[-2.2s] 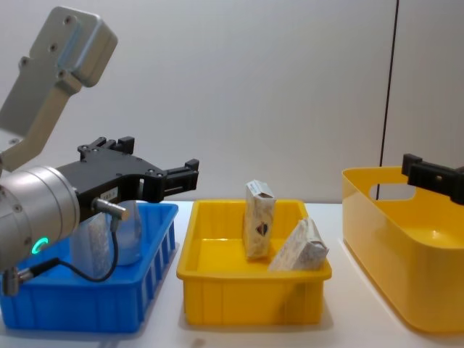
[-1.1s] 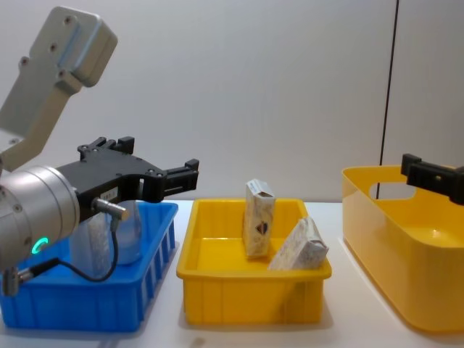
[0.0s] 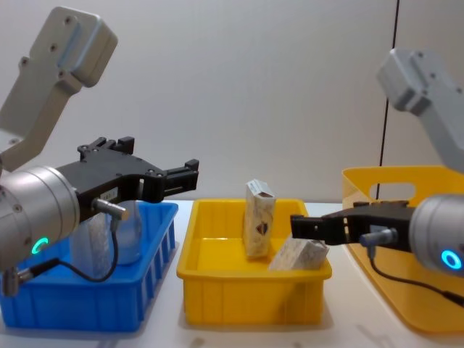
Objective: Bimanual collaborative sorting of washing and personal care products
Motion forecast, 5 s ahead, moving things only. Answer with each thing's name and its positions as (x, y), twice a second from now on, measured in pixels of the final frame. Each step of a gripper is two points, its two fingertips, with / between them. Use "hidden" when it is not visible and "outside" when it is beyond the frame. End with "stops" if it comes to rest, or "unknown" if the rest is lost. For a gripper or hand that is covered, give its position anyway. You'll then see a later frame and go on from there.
white patterned carton: (294, 260) (294, 260) (294, 260) (293, 259) (287, 258) (278, 257) (272, 256) (268, 239) (267, 196) (302, 161) (367, 153)
shallow yellow bin: (253, 261) (253, 261) (253, 261) (253, 261) (248, 260) (240, 259) (236, 258) stops
right gripper: (295, 226)/(359, 211) (281, 237)/(337, 223) (269, 245)/(319, 232) (260, 248)/(308, 234) (257, 248)/(298, 235) (261, 246)/(287, 236) (269, 242)/(281, 235) (270, 224)/(281, 217) (271, 179)/(282, 171) (306, 144)/(316, 134) (366, 135)/(376, 125)

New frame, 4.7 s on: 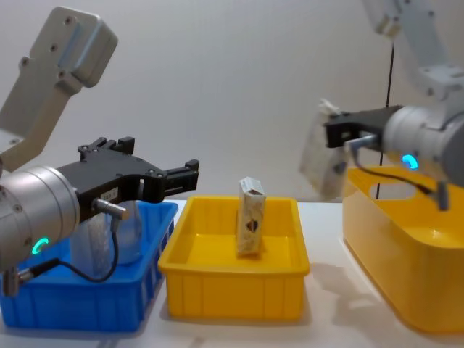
white patterned carton: (326, 151) (394, 154) (434, 244) (439, 257) stops
light blue and white tube: (89, 232) (89, 232) (89, 232) (89, 232) (89, 232) (89, 232) (89, 232) (89, 232) (89, 232) (88, 231) (79, 231)
left gripper: (128, 146)/(194, 175) (128, 146)/(194, 175) (128, 146)/(194, 175) (124, 145)/(190, 174) (103, 144)/(169, 171) (80, 157)/(146, 180) (58, 171)/(123, 189) (47, 184)/(111, 199) (51, 200)/(112, 212) (67, 210)/(104, 218) (75, 215)/(92, 219)
right gripper: (328, 133)/(337, 124) (392, 136)/(402, 125) (404, 154)/(437, 141) (389, 155)/(442, 136) (374, 141)/(434, 118) (371, 137)/(432, 115) (369, 134)/(430, 112) stops

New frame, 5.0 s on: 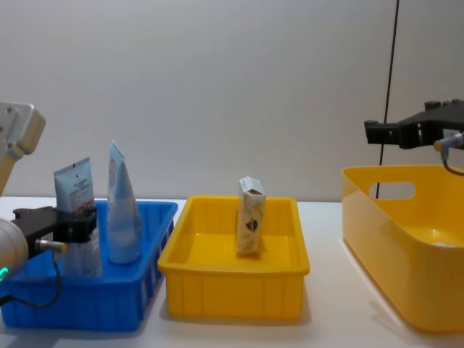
light blue and white tube: (79, 231) (83, 207) (107, 163) (157, 131) (207, 113) (229, 106) (244, 102) (246, 101) (247, 101) (247, 121) (247, 142)
left gripper: (75, 215)/(92, 219) (81, 190)/(98, 194) (107, 146)/(123, 151) (158, 114)/(174, 118) (208, 96)/(223, 100) (231, 89)/(246, 93) (246, 84)/(261, 88) (249, 83)/(263, 88) (249, 83)/(264, 88) (244, 82)/(267, 87) (239, 80)/(270, 87)
right gripper: (368, 133)/(429, 111) (368, 133)/(429, 111) (368, 133)/(429, 111) (368, 133)/(429, 111) (365, 134)/(425, 112) (347, 142)/(404, 119) (319, 152)/(371, 128) (276, 170)/(322, 144) (249, 182)/(294, 157) (237, 182)/(276, 161) (226, 182)/(259, 164)

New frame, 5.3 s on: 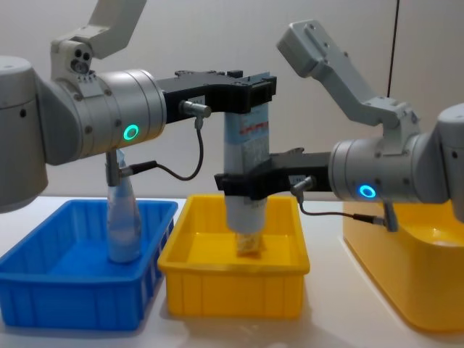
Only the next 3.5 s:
light blue and white tube: (246, 154) (248, 148) (274, 135) (325, 131) (386, 136) (436, 153) (435, 197) (405, 197)
left gripper: (236, 79)/(272, 87) (226, 78)/(282, 90) stops
right gripper: (219, 182)/(249, 166) (230, 171)/(247, 161) (259, 155)/(276, 147) (310, 149)/(327, 142) (372, 150)/(388, 143) (423, 156)/(443, 147) (427, 171)/(463, 156) (419, 174)/(463, 156)

